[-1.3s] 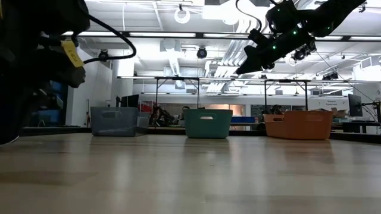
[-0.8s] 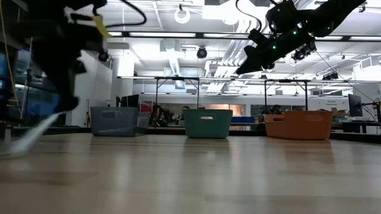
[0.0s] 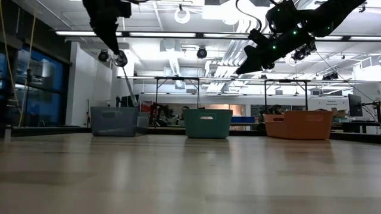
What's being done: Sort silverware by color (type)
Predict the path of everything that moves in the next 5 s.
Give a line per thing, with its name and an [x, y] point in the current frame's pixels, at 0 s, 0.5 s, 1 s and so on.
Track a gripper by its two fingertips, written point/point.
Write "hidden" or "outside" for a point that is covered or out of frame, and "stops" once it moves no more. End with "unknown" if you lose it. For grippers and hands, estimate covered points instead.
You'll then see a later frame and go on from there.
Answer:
silver metal spoon: [127, 78] [125, 102] [121, 119] [121, 122] [121, 123] [120, 127] stops
robot's left gripper: [117, 54]/[117, 54] [124, 77]/[124, 77] [121, 104]/[121, 104] [120, 105]/[121, 105] [134, 105]/[134, 105] [134, 115]/[134, 115] [135, 108]/[135, 108] [148, 84]/[148, 84] [141, 71]/[141, 71] [137, 62]/[137, 62] [125, 66]/[125, 66]
robot's right gripper: [237, 73]/[237, 73] [237, 73]/[237, 73] [237, 73]/[237, 73] [237, 73]/[237, 73] [237, 73]/[237, 73] [237, 73]/[237, 73] [237, 73]/[237, 73] [237, 79]/[237, 79] [250, 77]/[250, 77] [268, 72]/[268, 72] [275, 71]/[275, 71]

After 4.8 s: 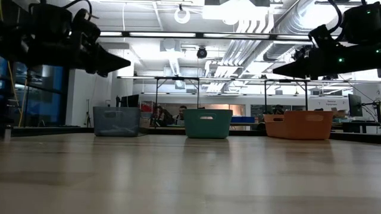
robot's left gripper: [131, 63]/[131, 63] [120, 64]/[120, 64] [111, 65]/[111, 65] [105, 62]/[105, 62] [105, 62]/[105, 62] [106, 69]/[106, 69] stops
robot's right gripper: [273, 72]/[273, 72] [279, 68]/[279, 68] [281, 65]/[281, 65] [283, 56]/[283, 56] [289, 52]/[289, 52] [288, 71]/[288, 71] stops

